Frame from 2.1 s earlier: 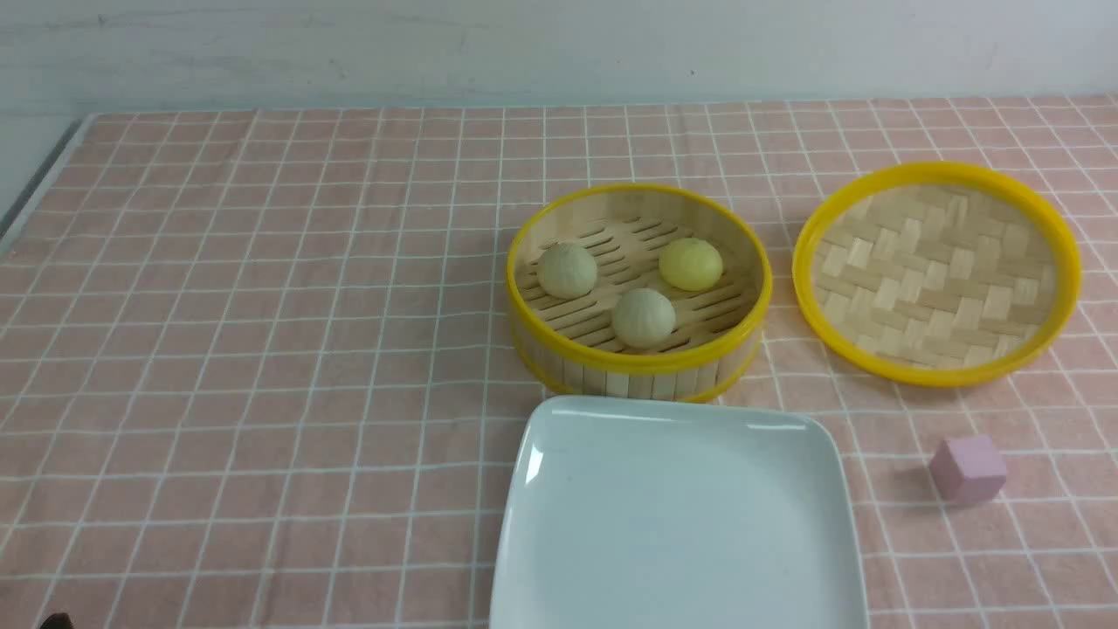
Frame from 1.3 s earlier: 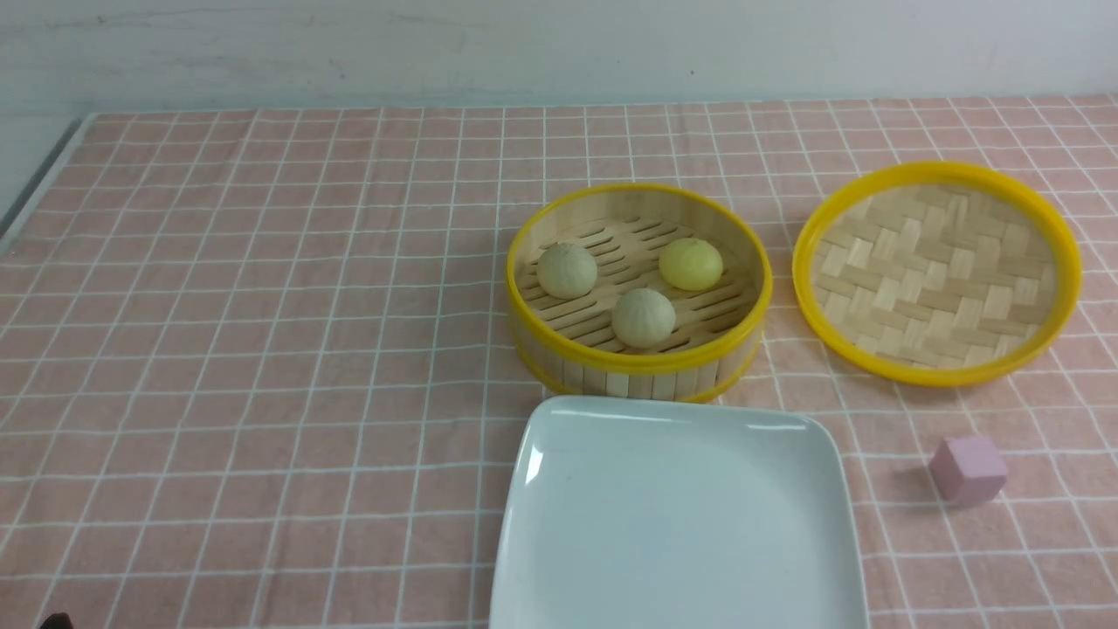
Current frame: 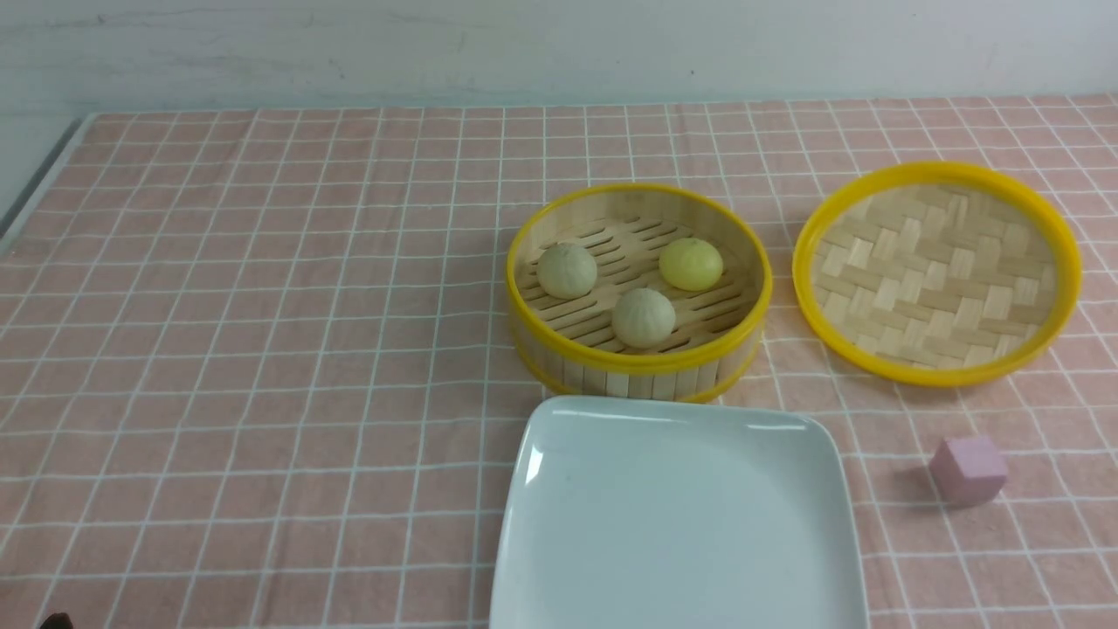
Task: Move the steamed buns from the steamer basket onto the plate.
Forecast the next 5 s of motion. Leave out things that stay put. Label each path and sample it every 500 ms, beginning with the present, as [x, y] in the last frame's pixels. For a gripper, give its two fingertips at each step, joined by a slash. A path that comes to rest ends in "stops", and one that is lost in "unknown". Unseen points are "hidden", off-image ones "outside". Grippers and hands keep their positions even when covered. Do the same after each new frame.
robot's left gripper: outside outside outside outside/[32, 598] outside/[17, 501] outside outside outside/[46, 300] [111, 334]/[175, 329] [117, 334]/[181, 331] [122, 335]/[187, 335]
robot's right gripper: outside outside outside outside outside outside outside [867, 90]/[886, 58] [707, 208]/[725, 183] [694, 249]/[712, 225] [685, 268]/[697, 252]

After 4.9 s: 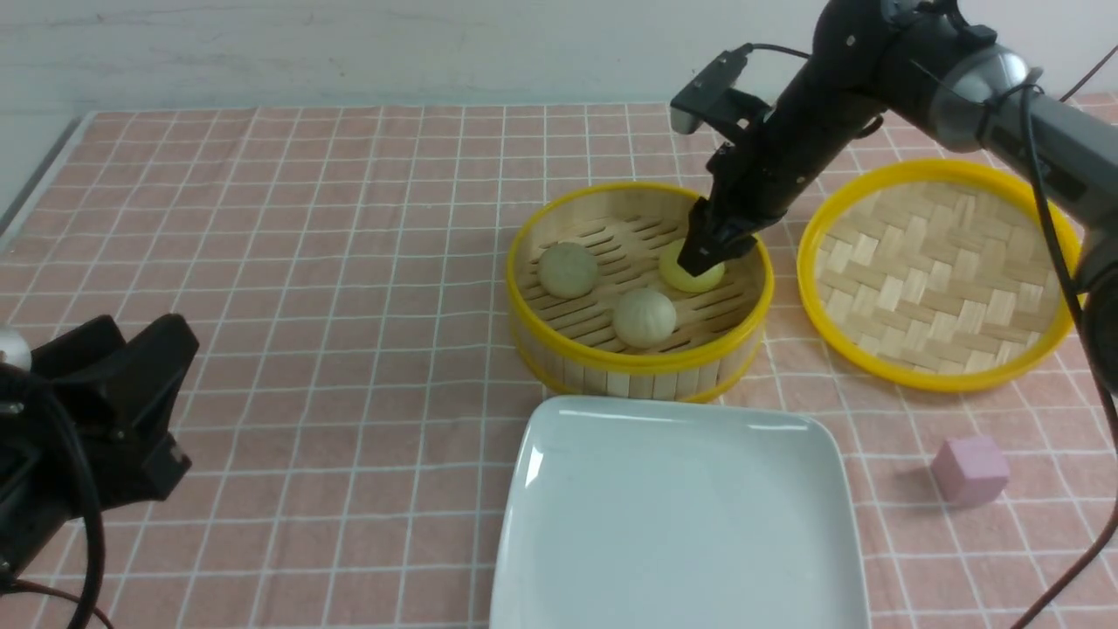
yellow steamed bun: [692, 264] [695, 183] [715, 115] [740, 253] [764, 392] [778, 477] [775, 483] stops
white steamed bun: [643, 318] [643, 318] [643, 318] [643, 318] [643, 318] [643, 318] [643, 318] [643, 318] [642, 313] [642, 307] [657, 373]
robot's left gripper: [122, 335]/[187, 335] [122, 335]/[187, 335] [122, 335]/[186, 335] [122, 335]/[186, 335] [123, 335]/[187, 335] [126, 337]/[191, 339] [136, 344]/[199, 346] stops
robot's right gripper: [685, 268]/[702, 246] [689, 192]/[690, 191] [737, 11]/[738, 10] [820, 285]/[821, 285] [785, 453]/[786, 452] [766, 470]/[781, 453] [714, 309]/[752, 277] [649, 268]/[684, 246] [631, 319]/[661, 301] [641, 242]/[642, 241] [772, 72]/[774, 71]

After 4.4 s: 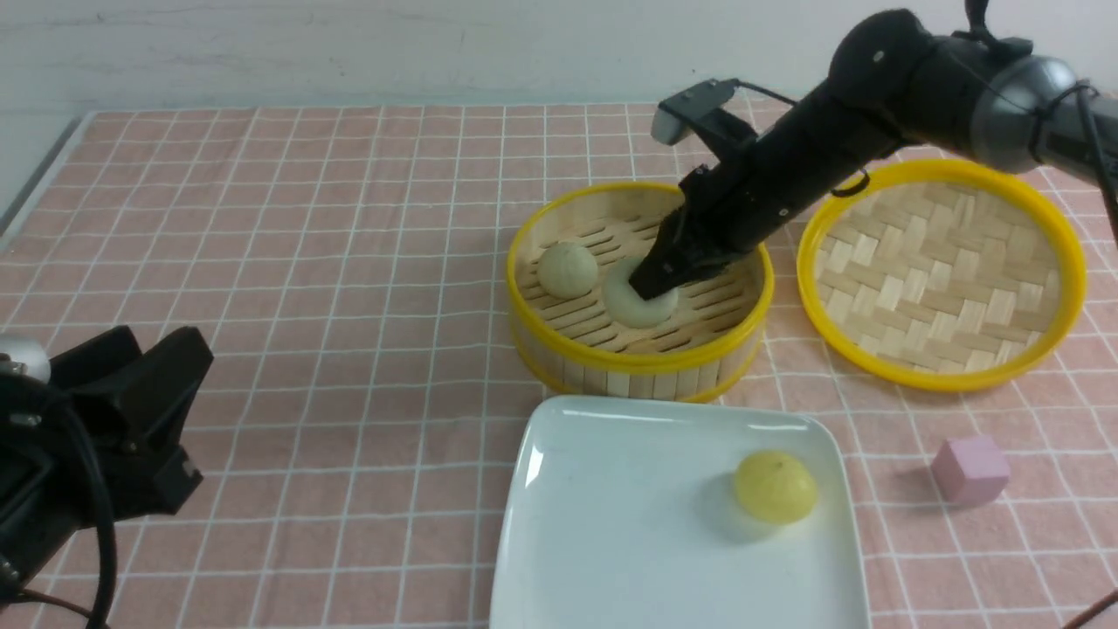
white steamed bun: [639, 294] [654, 359] [668, 425] [683, 491] stops
robot's left gripper: [138, 345]/[202, 348] [139, 346]/[202, 348] [142, 348]/[206, 352] [142, 348]/[206, 352] [142, 348]/[206, 352] [200, 350]/[260, 361] [327, 218]/[372, 230] [410, 47]/[451, 45] [484, 81]/[525, 76] [513, 108]/[548, 86] [548, 144]/[578, 117]
robot's right gripper: [637, 282]/[638, 281] [759, 39]/[761, 37] [727, 438]/[729, 436] [680, 488]/[681, 486] [661, 502]/[687, 450] [703, 200]/[762, 130] [1009, 82]/outside [1101, 153]/outside [1066, 247]/outside [1063, 235]/outside [1060, 221]/outside

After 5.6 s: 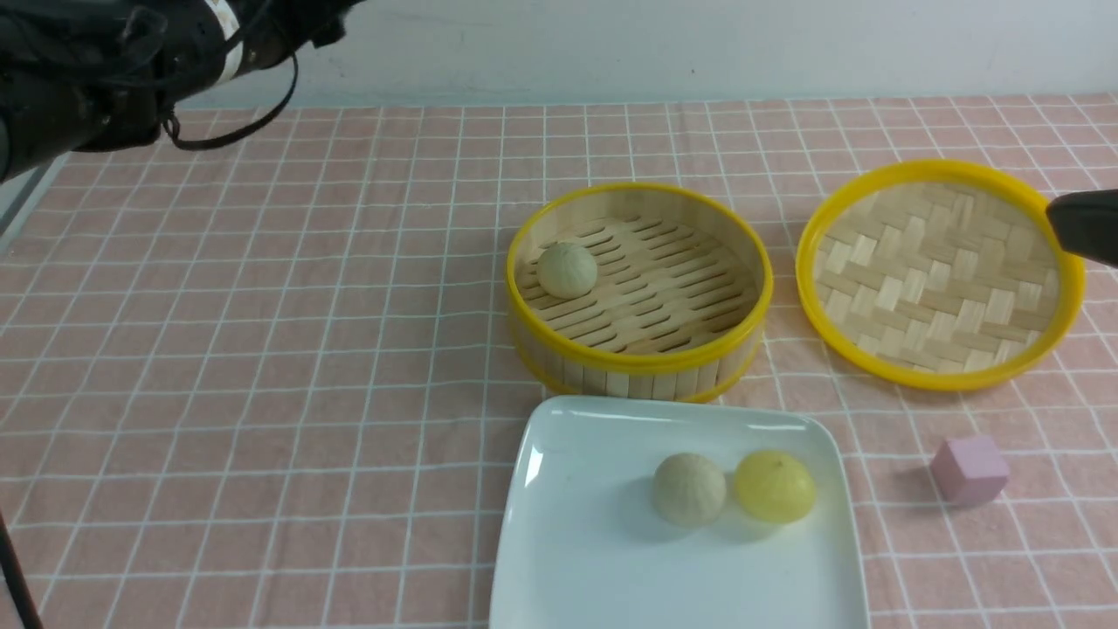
white steamed bun: [568, 269] [568, 269] [568, 269] [568, 269] [568, 269] [568, 269] [568, 269] [566, 268] [508, 98] [482, 174] [552, 363]
robot's left gripper: [290, 8]/outside outside/[99, 10] [181, 341]/[226, 347] [443, 273]/[471, 284] [448, 199]/[499, 203] [514, 219]/[559, 250] [539, 235]/[582, 266] [554, 261]/[579, 279] [523, 98]/[526, 100] [438, 168]/[440, 171] [545, 347]/[547, 350]
robot's right gripper: [1060, 220]/outside [1059, 222]/outside [1057, 222]/outside [1042, 231]/outside [1032, 261]/[1111, 174] [1029, 267]/[1107, 182] [1035, 293]/[1111, 208] [1037, 301]/[1112, 217] [1039, 297]/[1109, 218] [1039, 295]/[1109, 217] [1043, 311]/[1111, 232]

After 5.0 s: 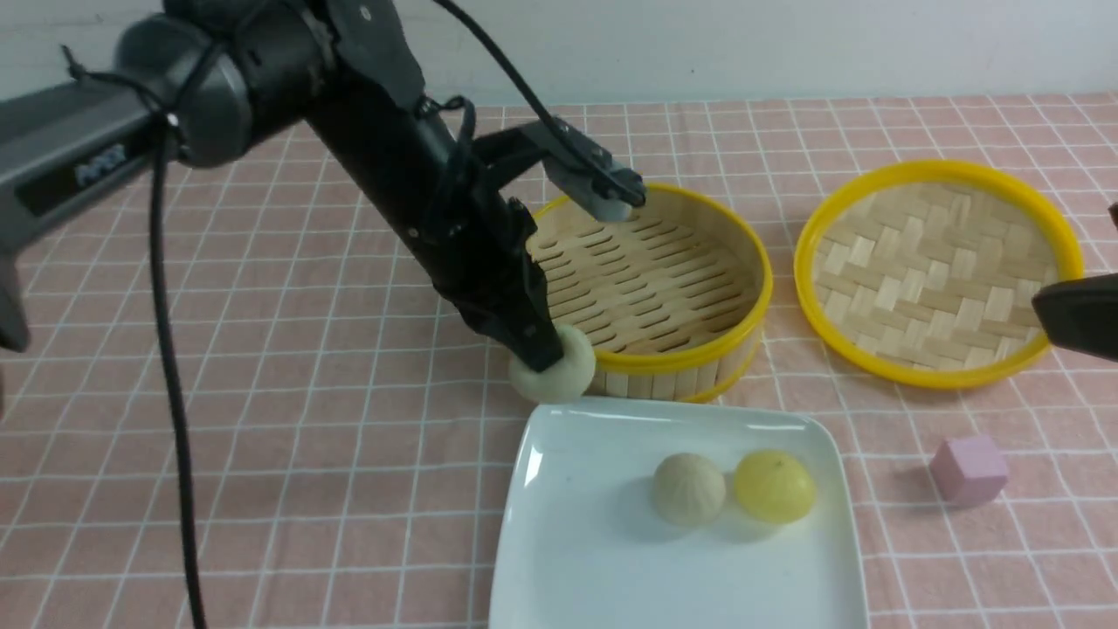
white steamed bun: [552, 363] [601, 451] [578, 461] [588, 476] [581, 490] stops
robot's left gripper: [545, 347]/[547, 350] [593, 438]/[596, 440] [565, 452]/[571, 458] [539, 310]/[590, 358] outside outside outside outside outside outside outside
robot's right gripper: [1043, 311]/[1111, 232] [1041, 326]/[1106, 247] [1044, 337]/[1109, 258] [1047, 325]/[1114, 246] outside outside outside outside outside outside outside

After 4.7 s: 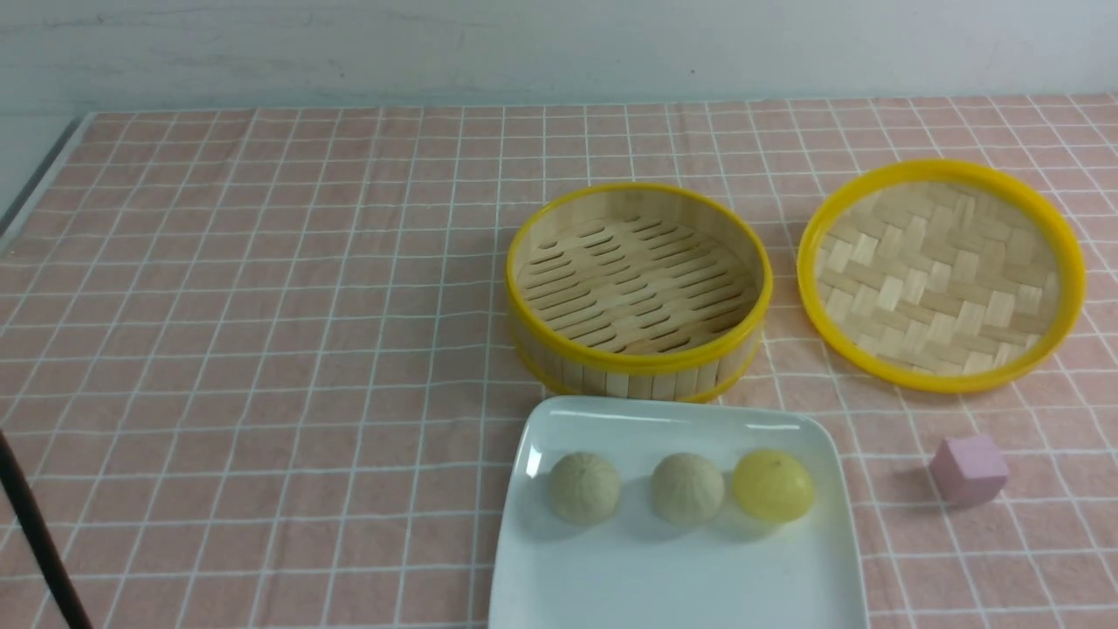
robot's left gripper: outside outside outside outside outside [346, 71]/[420, 103] outside/[84, 337] outside outside outside outside

